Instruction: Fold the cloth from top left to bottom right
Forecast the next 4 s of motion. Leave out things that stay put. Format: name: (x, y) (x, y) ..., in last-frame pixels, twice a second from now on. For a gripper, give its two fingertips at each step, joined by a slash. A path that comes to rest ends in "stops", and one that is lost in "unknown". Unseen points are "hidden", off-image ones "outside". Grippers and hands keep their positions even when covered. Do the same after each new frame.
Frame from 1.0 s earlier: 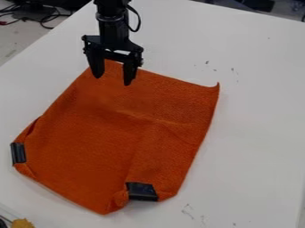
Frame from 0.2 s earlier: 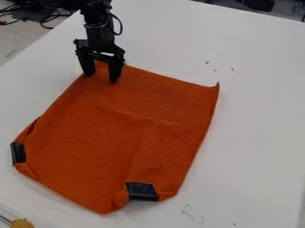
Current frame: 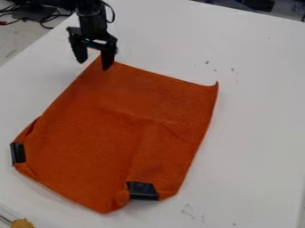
orange cloth: (117, 133) (117, 133) (115, 131) (116, 135) (116, 138) (117, 141) (118, 149) (119, 153) (121, 153)
black robot gripper: (81, 63)/(105, 70) (85, 69)/(108, 75) (92, 67)/(103, 71) (104, 73)/(114, 76) (116, 78)/(125, 81) (128, 84)/(136, 86) (139, 115)/(149, 119) (144, 139)/(162, 144) (142, 144)/(174, 148)

